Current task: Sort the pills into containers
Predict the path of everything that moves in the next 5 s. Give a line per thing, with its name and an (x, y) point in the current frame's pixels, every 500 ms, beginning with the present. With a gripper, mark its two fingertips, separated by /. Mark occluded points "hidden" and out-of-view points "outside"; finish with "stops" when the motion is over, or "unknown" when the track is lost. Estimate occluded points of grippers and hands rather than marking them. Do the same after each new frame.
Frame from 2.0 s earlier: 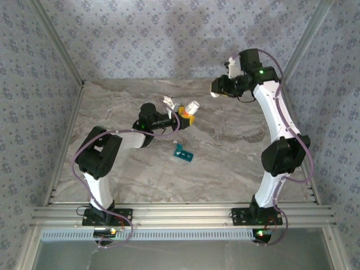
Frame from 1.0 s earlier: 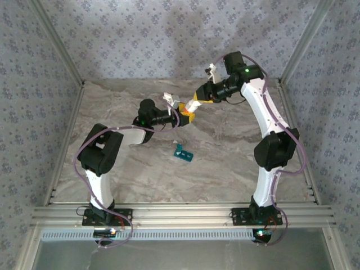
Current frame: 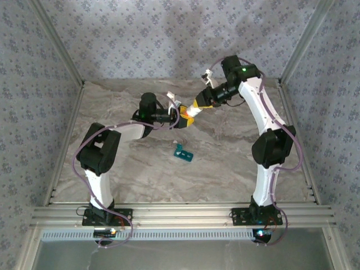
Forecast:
white pill bottle with orange label: (191, 112) (190, 114) (190, 113) (191, 111) (193, 110) (192, 105) (194, 103) (197, 101) stops
white bottle cap: (198, 107) (197, 109) (197, 108) (197, 106) (200, 105) (197, 98) (199, 96) stops
robot's left gripper: (193, 114)/(194, 120) (193, 117)/(192, 122) (192, 115)/(192, 120) (192, 113)/(193, 119) (194, 112)/(195, 118) (193, 106)/(195, 112) (198, 102)/(201, 108) stops
robot's right gripper: (195, 106)/(199, 107) (194, 109)/(198, 109) (193, 108)/(197, 108) (192, 106)/(198, 107) (188, 100)/(198, 105) (203, 82)/(212, 89) (213, 80)/(223, 86) (205, 84)/(216, 86) (198, 91)/(209, 92) (198, 94)/(204, 94) (197, 93)/(203, 94)

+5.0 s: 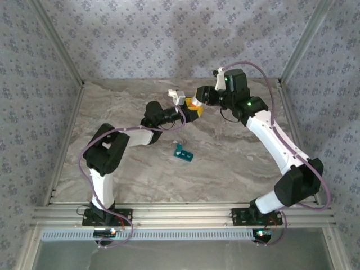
robot's right gripper: (197, 93)/(203, 94) (194, 96)/(208, 98) (206, 89)/(218, 89) (200, 91)/(209, 91) (199, 93)/(204, 93) (197, 93)/(203, 94) (196, 94)/(205, 96) (203, 88)/(216, 90) (203, 93)/(211, 93) (201, 95)/(205, 95) (198, 95)/(203, 95)

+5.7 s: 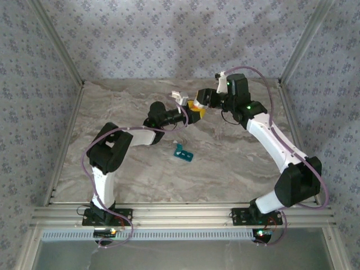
robot's right gripper: (197, 95)/(205, 96) (202, 91)/(214, 93) (204, 90)/(212, 91) (200, 91)/(207, 91) (200, 92)/(206, 92) (198, 94)/(206, 92) (199, 92)/(211, 91) (201, 93)/(211, 92) (201, 94)/(207, 94) (198, 94)/(204, 94) (196, 98)/(206, 99)

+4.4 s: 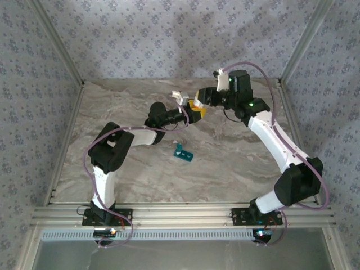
robot's right gripper: (198, 94)/(204, 94) (196, 96)/(205, 97) (202, 92)/(214, 93) (201, 92)/(210, 91) (199, 93)/(206, 93) (198, 94)/(203, 94) (198, 93)/(204, 94) (200, 92)/(212, 94) (201, 89)/(210, 89) (200, 93)/(206, 92) (197, 93)/(202, 93)

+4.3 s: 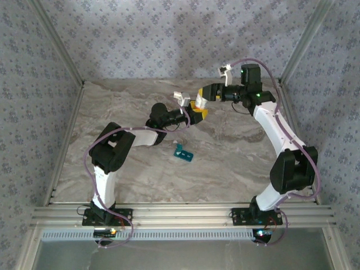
white pill bottle with orange label: (200, 102) (200, 103) (200, 103) (200, 103) (200, 102) (200, 102) (200, 102) (201, 103) (200, 103) (203, 105) (207, 110)
white bottle cap: (202, 95) (202, 96) (201, 96) (201, 96) (201, 95) (201, 95) (201, 95) (201, 96) (200, 97) (204, 98) (209, 103)
robot's left gripper: (204, 105)/(207, 111) (204, 106)/(207, 111) (205, 107)/(207, 112) (205, 106)/(207, 111) (205, 106)/(207, 111) (205, 106)/(207, 111) (205, 105)/(207, 110) (205, 107)/(207, 111) (205, 107)/(207, 111) (205, 106)/(208, 112) (212, 111)/(215, 118)
robot's right gripper: (199, 92)/(207, 91) (199, 93)/(204, 93) (196, 94)/(202, 94) (197, 94)/(205, 95) (200, 81)/(211, 82) (197, 91)/(205, 91) (196, 93)/(202, 93) (195, 95)/(201, 94) (195, 94)/(202, 94) (204, 89)/(216, 91) (214, 93)/(227, 96)

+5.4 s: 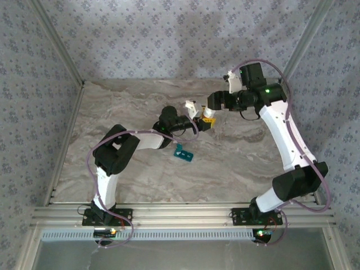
robot's right gripper: (209, 104)/(224, 105) (206, 105)/(221, 105) (207, 107)/(217, 106) (207, 109)/(215, 110) (207, 109)/(217, 110) (205, 100)/(219, 102) (214, 96)/(227, 100) (210, 99)/(222, 100) (209, 102)/(220, 103) (207, 104)/(218, 104) (207, 105)/(216, 105)

